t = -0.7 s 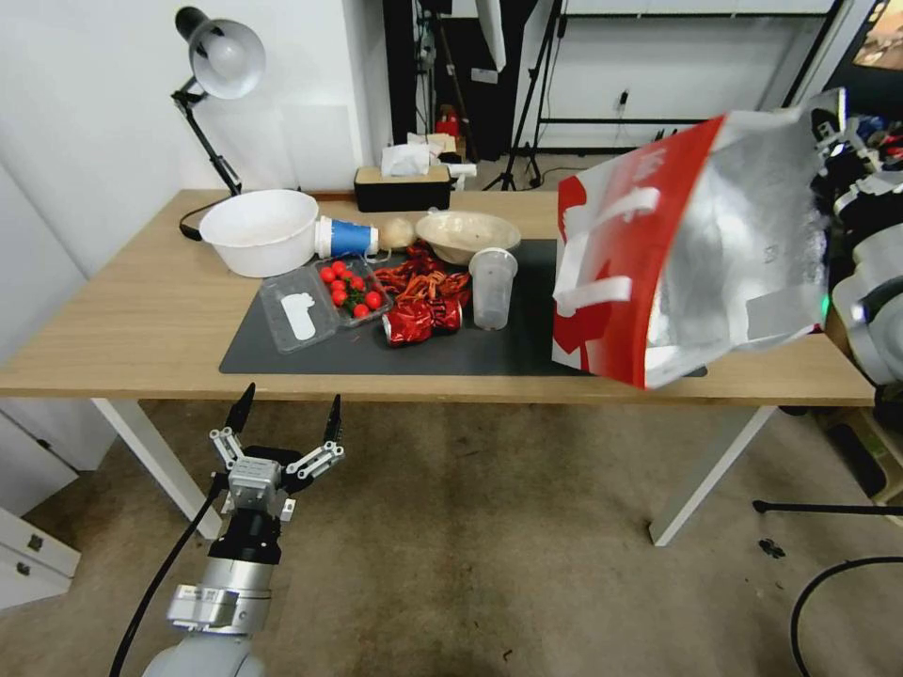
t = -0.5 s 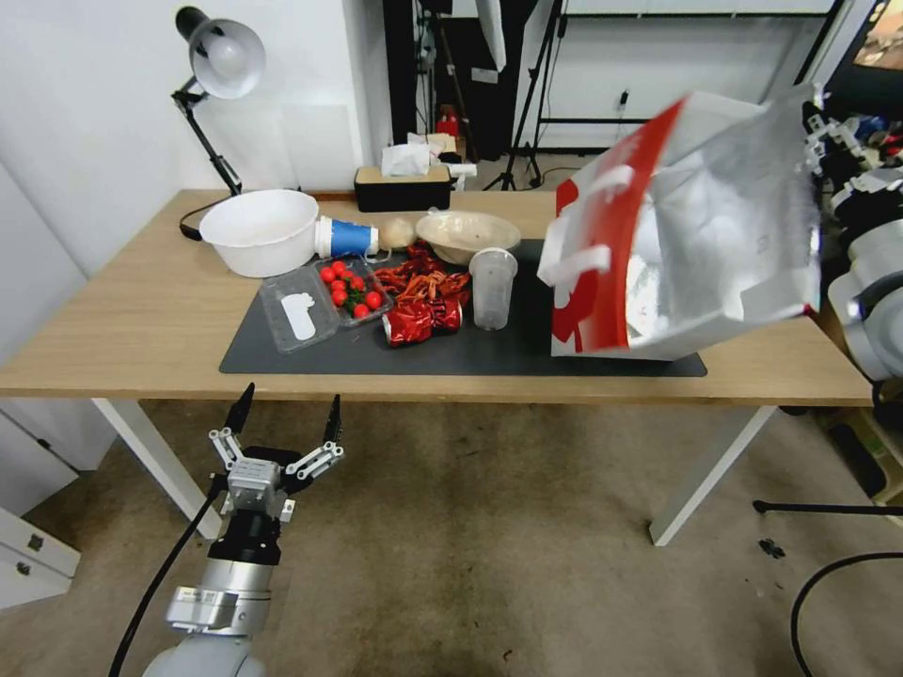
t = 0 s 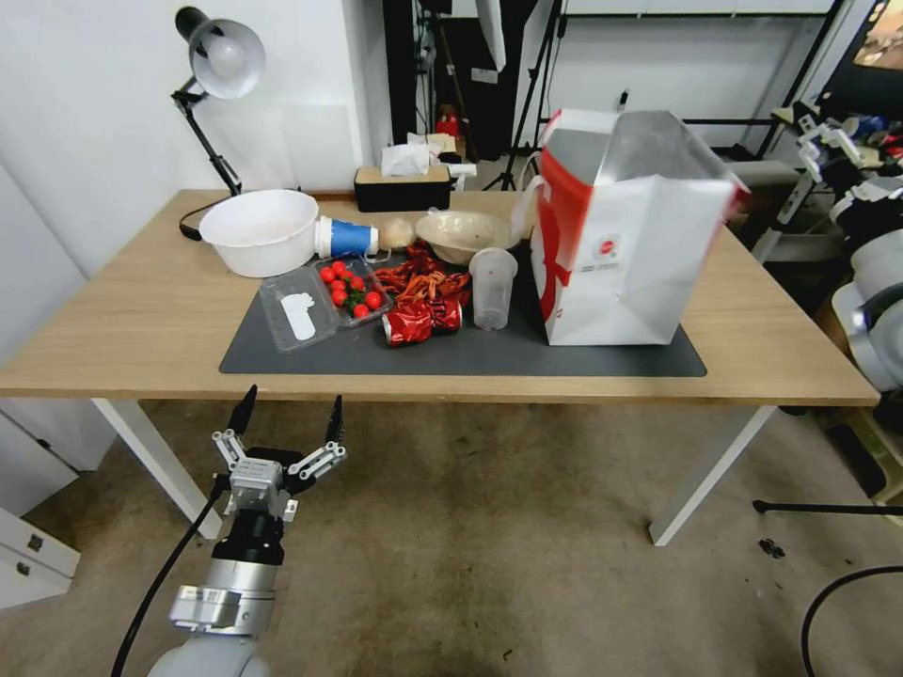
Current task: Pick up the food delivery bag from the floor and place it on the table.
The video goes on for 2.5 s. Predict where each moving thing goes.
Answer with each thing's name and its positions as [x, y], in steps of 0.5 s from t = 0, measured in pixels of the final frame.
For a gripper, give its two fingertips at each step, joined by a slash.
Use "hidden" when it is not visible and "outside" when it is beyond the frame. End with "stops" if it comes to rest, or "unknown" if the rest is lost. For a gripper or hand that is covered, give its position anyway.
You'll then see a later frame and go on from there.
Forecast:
robot's left gripper: [259, 386]/[341, 397] [259, 387]/[340, 397] [259, 389]/[339, 398] [258, 391]/[338, 401] [255, 397]/[334, 406] [271, 413]/[344, 425]
robot's right gripper: [834, 141]/[804, 102] [832, 149]/[792, 112] [809, 176]/[752, 168] [770, 251]/[707, 254] [738, 333]/[667, 338] [711, 416]/[644, 419]

